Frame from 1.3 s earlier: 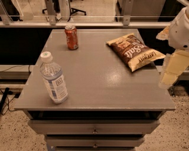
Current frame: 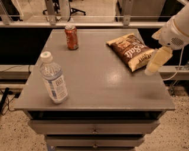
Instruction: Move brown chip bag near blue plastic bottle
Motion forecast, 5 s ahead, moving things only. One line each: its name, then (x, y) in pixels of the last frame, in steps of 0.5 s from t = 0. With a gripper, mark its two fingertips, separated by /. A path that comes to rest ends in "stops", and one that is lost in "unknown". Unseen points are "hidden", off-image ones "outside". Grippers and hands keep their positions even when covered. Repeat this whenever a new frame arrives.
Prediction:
brown chip bag: (134, 52) (134, 52) (134, 52) (134, 51) (133, 50) (135, 49) (132, 45) (121, 45) (106, 53) (95, 59) (89, 64)
robot gripper with yellow fingers: (148, 73)/(152, 37) (137, 67)/(149, 37) (129, 62)/(144, 38) (125, 60)/(140, 42) (129, 58)/(136, 50) (135, 50)/(138, 46) (134, 42)/(137, 39) (126, 40)/(129, 36) (113, 48)/(116, 44) (102, 55)/(105, 51) (95, 59)/(98, 55)

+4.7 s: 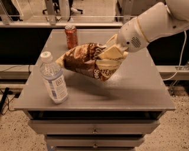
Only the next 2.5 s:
brown chip bag: (91, 61) (88, 66) (87, 69) (88, 76) (89, 78) (89, 78)
robot gripper with yellow fingers: (98, 57)/(101, 52) (93, 61)/(97, 56) (92, 64)/(95, 59) (91, 73)/(96, 57) (94, 83)/(103, 49) (114, 76)/(117, 42)

